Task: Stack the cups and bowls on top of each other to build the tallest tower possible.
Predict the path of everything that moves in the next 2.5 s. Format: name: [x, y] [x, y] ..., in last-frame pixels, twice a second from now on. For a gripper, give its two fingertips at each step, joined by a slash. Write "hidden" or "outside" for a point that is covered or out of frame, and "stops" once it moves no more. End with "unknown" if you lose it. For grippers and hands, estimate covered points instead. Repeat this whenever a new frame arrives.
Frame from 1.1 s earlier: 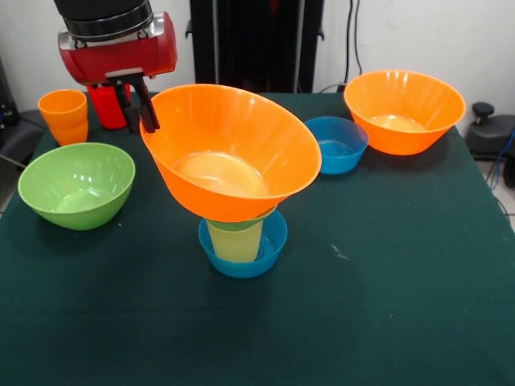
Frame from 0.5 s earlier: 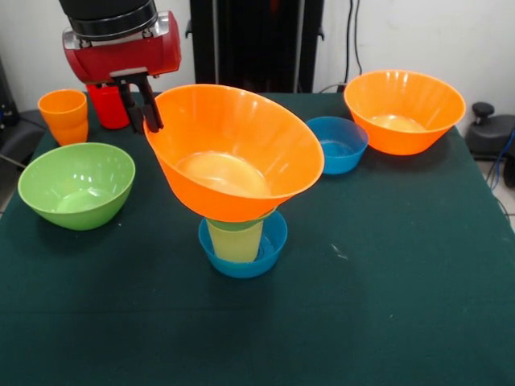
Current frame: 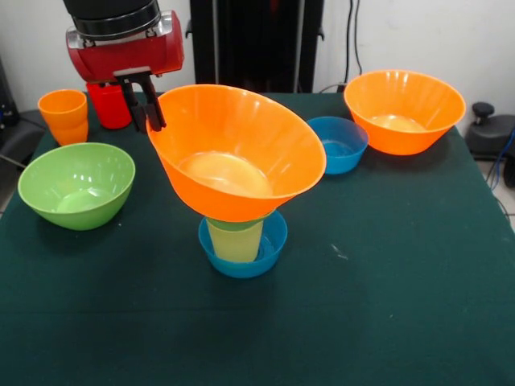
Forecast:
large orange bowl: [236, 152] [237, 153] [242, 155] [253, 157] [258, 158] [258, 158]
gripper: [157, 131]/[157, 131] [159, 130]/[159, 130] [177, 127]/[141, 134] [180, 127]/[144, 134] [185, 125]/[149, 132] [187, 125]/[151, 132]

